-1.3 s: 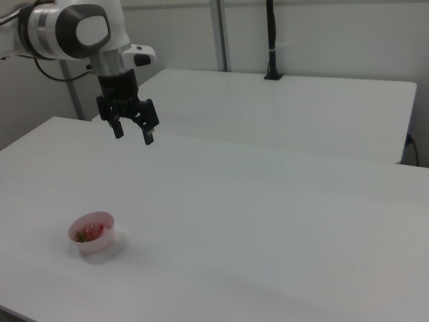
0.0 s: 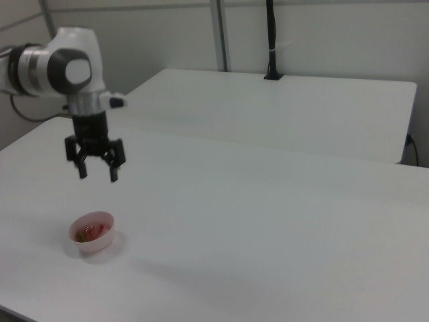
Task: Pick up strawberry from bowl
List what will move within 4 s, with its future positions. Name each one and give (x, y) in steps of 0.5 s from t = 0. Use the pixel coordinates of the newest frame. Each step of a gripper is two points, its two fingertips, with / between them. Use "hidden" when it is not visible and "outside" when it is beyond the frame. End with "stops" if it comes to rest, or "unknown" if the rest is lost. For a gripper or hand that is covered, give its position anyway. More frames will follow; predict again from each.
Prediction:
red strawberry: (88, 233) (88, 233) (88, 233) (88, 231) (95, 217) (110, 189) (122, 170) (126, 183) (128, 188)
black robot gripper: (83, 177)/(114, 180) (78, 205)/(104, 208) (78, 223)/(98, 226) (82, 225)/(98, 229) (91, 215)/(104, 218) (104, 188)/(118, 191) (115, 167)/(131, 169) (116, 169)/(141, 170) (100, 152)/(131, 153)

